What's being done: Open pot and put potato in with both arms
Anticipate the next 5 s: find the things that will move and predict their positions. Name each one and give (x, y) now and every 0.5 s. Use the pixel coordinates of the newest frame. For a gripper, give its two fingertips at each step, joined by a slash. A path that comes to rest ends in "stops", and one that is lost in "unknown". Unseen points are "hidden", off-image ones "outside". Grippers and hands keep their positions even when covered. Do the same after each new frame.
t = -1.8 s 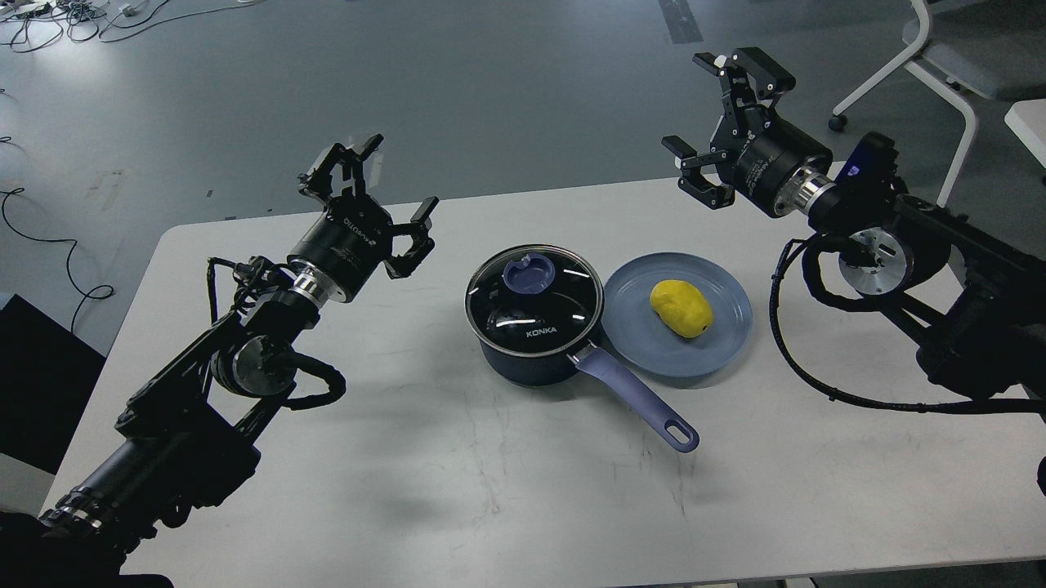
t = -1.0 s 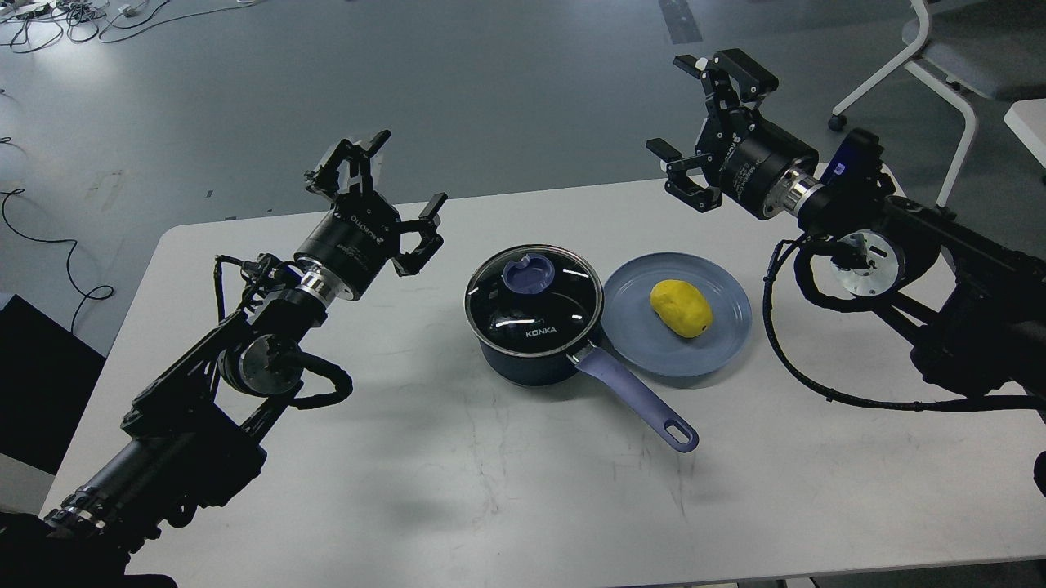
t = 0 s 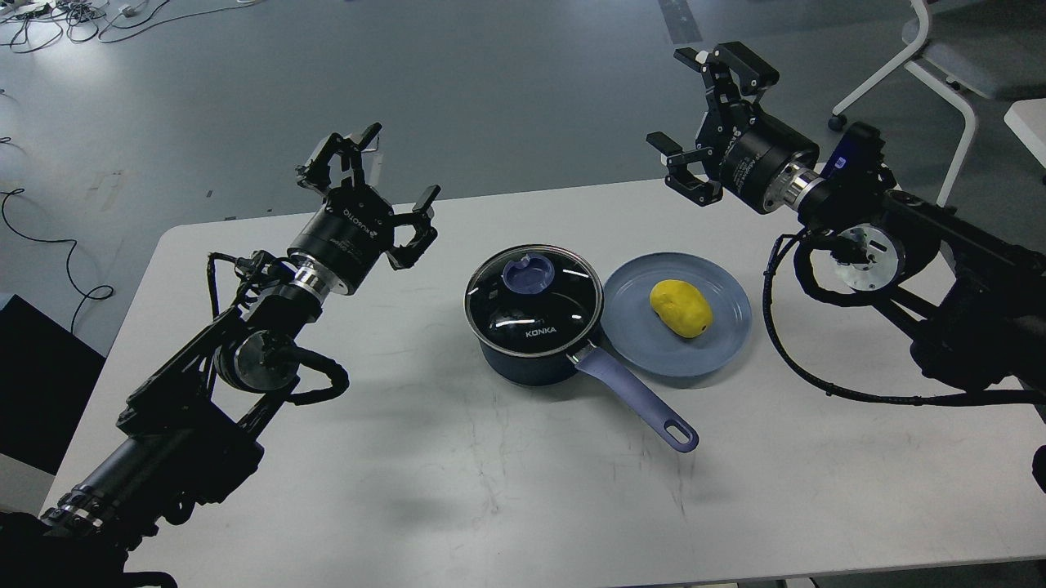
robot's left gripper: (376, 125)/(432, 180) (356, 114)/(407, 170) (453, 89)/(420, 108) (537, 206)/(484, 165) (618, 271)/(572, 218) (603, 270)/(555, 224) (583, 298)/(537, 254) (580, 296)/(533, 253) (574, 295)/(527, 254) (576, 300)/(533, 263) (567, 292)/(535, 265)
robot's right gripper: (675, 52)/(647, 130) (681, 54)/(653, 132) (716, 58)/(685, 134) (755, 82)/(718, 153) (773, 87)/(734, 156) (786, 78)/(744, 147) (785, 78)/(743, 147) (786, 78)/(745, 147) stops

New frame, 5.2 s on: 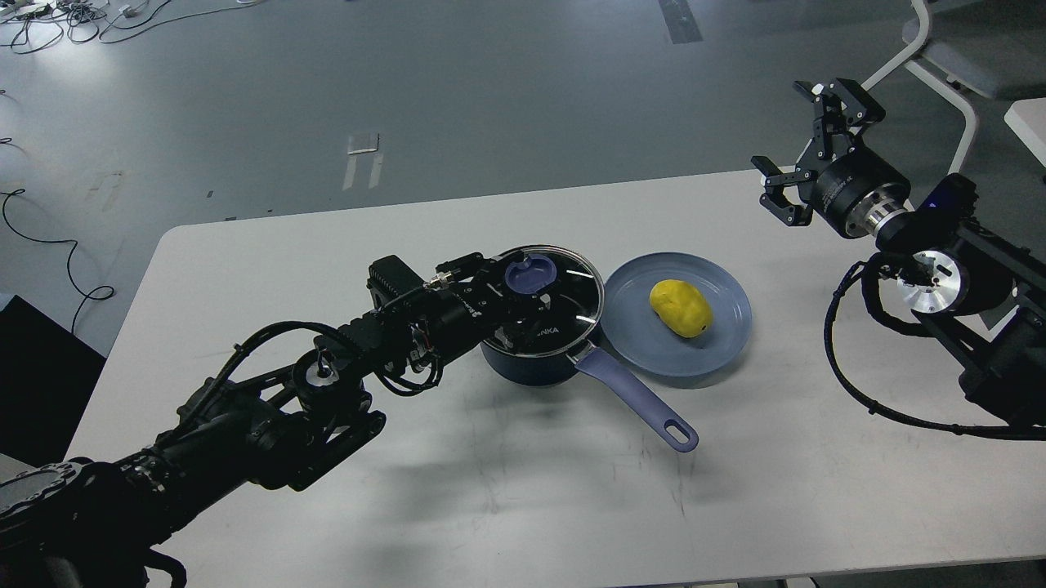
glass lid with blue knob: (536, 299) (557, 266) (411, 250) (359, 332) (379, 352) (384, 383) (374, 381) (363, 376) stops
robot's left gripper: (566, 291)/(535, 266) (581, 250)/(550, 224) (427, 237)/(394, 215) (379, 315)/(347, 296) (399, 336)/(367, 321) (399, 388)/(354, 363) (381, 320)/(334, 305) (363, 198)/(323, 205) (392, 67)/(408, 138) (419, 73)/(442, 144) (385, 57)/(411, 126)
robot's right gripper: (794, 83)/(753, 151) (794, 88)/(753, 156) (792, 86)/(751, 154) (791, 87)/(751, 156) (797, 85)/(756, 154) (796, 85)/(755, 154) (796, 87)/(756, 156) (785, 88)/(747, 157) (698, 139)/(719, 175) (693, 268)/(735, 262) (678, 290)/(720, 275)

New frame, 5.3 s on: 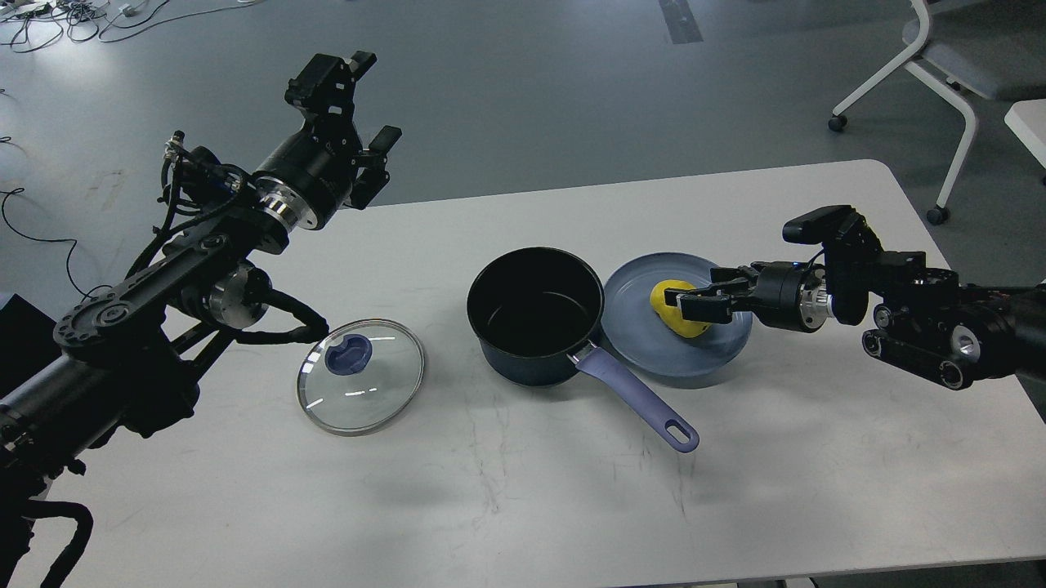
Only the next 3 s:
yellow potato: (682, 307) (675, 306) (666, 303) (644, 267) (579, 217) (530, 267) (517, 320)
robot's left gripper: (368, 52)/(395, 120) (362, 45)/(391, 114) (355, 40)/(386, 109) (354, 44)/(384, 113) (353, 43)/(384, 112) (349, 40)/(380, 109) (346, 54)/(382, 122)
robot's right gripper: (665, 302)/(707, 283) (652, 317)/(688, 294) (637, 321)/(664, 300) (626, 283)/(649, 266) (556, 227)/(579, 203) (520, 282)/(555, 237) (485, 139)/(532, 144)

